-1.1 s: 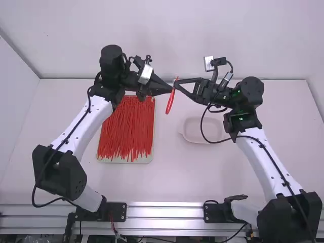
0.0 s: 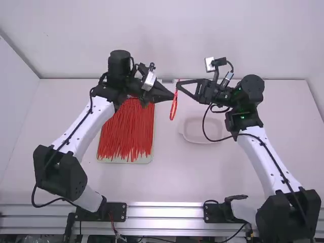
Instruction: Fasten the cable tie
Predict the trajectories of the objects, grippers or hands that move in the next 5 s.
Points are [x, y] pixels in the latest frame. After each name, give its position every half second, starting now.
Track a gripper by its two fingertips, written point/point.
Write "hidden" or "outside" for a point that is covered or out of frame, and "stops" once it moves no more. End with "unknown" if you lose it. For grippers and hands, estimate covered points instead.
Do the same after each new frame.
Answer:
red cable tie: [175, 101] [174, 97] [175, 89] [180, 82] [182, 73] [182, 69] [181, 68] [190, 71] [198, 79] [202, 92] [206, 106]
robot's left gripper: [177, 98]/[177, 98] [175, 106]/[175, 106] [174, 109]/[174, 109] [176, 105]/[176, 105] [178, 95]/[178, 95] [179, 92]/[179, 92] [179, 91]/[179, 92] [179, 80]/[178, 103] [168, 97]/[174, 112] [161, 106]/[170, 118] [153, 113]/[162, 121]
robot's right gripper: [177, 84]/[177, 84] [177, 75]/[177, 75] [177, 63]/[177, 63] [180, 65]/[181, 66] [187, 77]/[190, 80] [173, 87]/[176, 86] [173, 86]/[173, 86] [183, 85]/[183, 85] [193, 90]/[193, 90] [195, 104]/[195, 104] [199, 116]/[199, 116]

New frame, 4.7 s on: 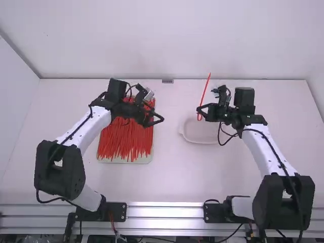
red cable tie: [204, 98] [207, 112] [209, 119] [209, 123] [208, 126] [208, 129] stops
robot's left gripper: [155, 109]/[164, 119] [153, 113]/[162, 121] [153, 113]/[162, 121] [153, 113]/[162, 121] [153, 113]/[162, 121] [140, 111]/[150, 118] [131, 111]/[144, 118] [123, 113]/[135, 117] [111, 117]/[118, 118] [107, 135]/[107, 135] [108, 143]/[108, 143]
robot's right gripper: [197, 108]/[197, 108] [202, 120]/[202, 120] [210, 125]/[210, 125] [206, 128]/[206, 128] [198, 125]/[216, 129] [201, 125]/[221, 128] [203, 124]/[222, 126] [221, 136]/[236, 138] [224, 146]/[230, 147] [230, 140]/[231, 140] [232, 139]/[232, 139]

